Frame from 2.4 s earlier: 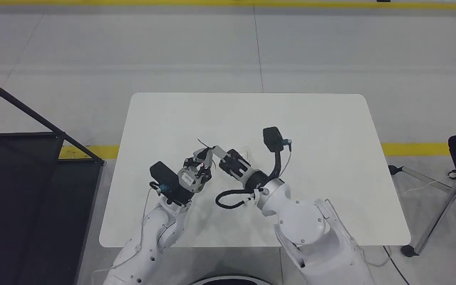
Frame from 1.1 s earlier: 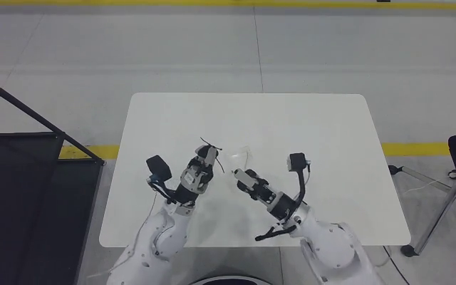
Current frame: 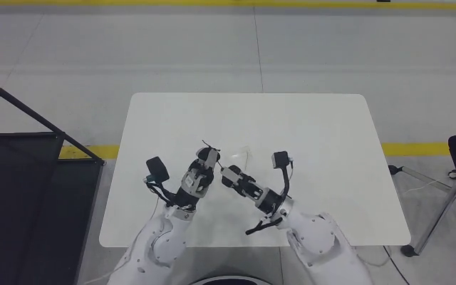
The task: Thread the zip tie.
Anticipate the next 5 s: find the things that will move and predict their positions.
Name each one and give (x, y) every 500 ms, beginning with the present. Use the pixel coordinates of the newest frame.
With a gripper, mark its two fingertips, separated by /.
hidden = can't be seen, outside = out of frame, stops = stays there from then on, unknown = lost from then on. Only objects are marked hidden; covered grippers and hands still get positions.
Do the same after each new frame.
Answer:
black zip tie: (214, 154) (215, 154) (215, 155) (216, 153) (222, 149) (225, 152) (228, 155) (229, 155) (230, 154) (229, 154) (227, 154)
robot's left gripper: (214, 148)/(214, 148) (215, 149)/(215, 149) (215, 149)/(215, 149) (214, 148)/(215, 149) (200, 147)/(222, 165) (194, 145)/(197, 149) (202, 152)/(197, 145) (199, 148)/(201, 152) (193, 142)/(220, 176) (194, 142)/(224, 177) (206, 147)/(229, 170)
robot's right gripper: (223, 169)/(226, 172) (223, 167)/(225, 169) (222, 168)/(223, 169) (222, 168)/(222, 168) (232, 161)/(232, 162) (241, 165)/(241, 165) (244, 171)/(244, 172) (244, 171)/(244, 171) (247, 171)/(247, 171) (245, 171)/(244, 171) (243, 171)/(243, 171)

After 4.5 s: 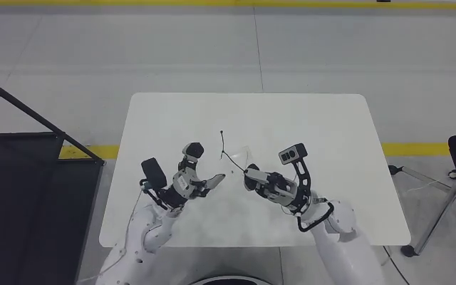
black zip tie: (229, 154) (227, 154) (224, 155) (223, 155) (232, 162) (243, 168) (245, 169) (242, 168) (240, 164) (241, 145) (245, 139)
robot's left gripper: (194, 142)/(224, 177) (206, 147)/(229, 170) (211, 150)/(227, 163) (216, 152)/(221, 156) (227, 163)/(227, 164) (233, 175)/(233, 175) (231, 179)/(232, 179) (230, 179)/(231, 179) (210, 159)/(236, 190) (162, 144)/(204, 179) (149, 144)/(190, 176)
robot's right gripper: (245, 171)/(244, 171) (243, 171)/(243, 171) (241, 171)/(241, 172) (239, 172)/(239, 172) (249, 167)/(249, 167) (263, 163)/(262, 163) (272, 161)/(272, 161) (272, 161)/(271, 161) (254, 162)/(254, 162) (253, 152)/(253, 152) (261, 145)/(261, 145)

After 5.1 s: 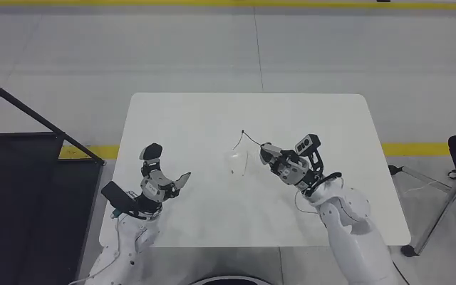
black zip tie: (246, 139) (242, 148) (245, 147) (249, 144) (256, 144) (253, 145) (251, 152) (244, 163) (238, 166) stops
robot's right gripper: (261, 145)/(261, 145) (257, 145)/(256, 146) (257, 156)/(257, 156) (259, 145)/(259, 146) (263, 145)/(263, 146) (255, 151)/(255, 151) (251, 161)/(251, 162) (242, 172)/(242, 172) (234, 174)/(234, 174) (227, 174)/(237, 176) (225, 175)/(240, 176)

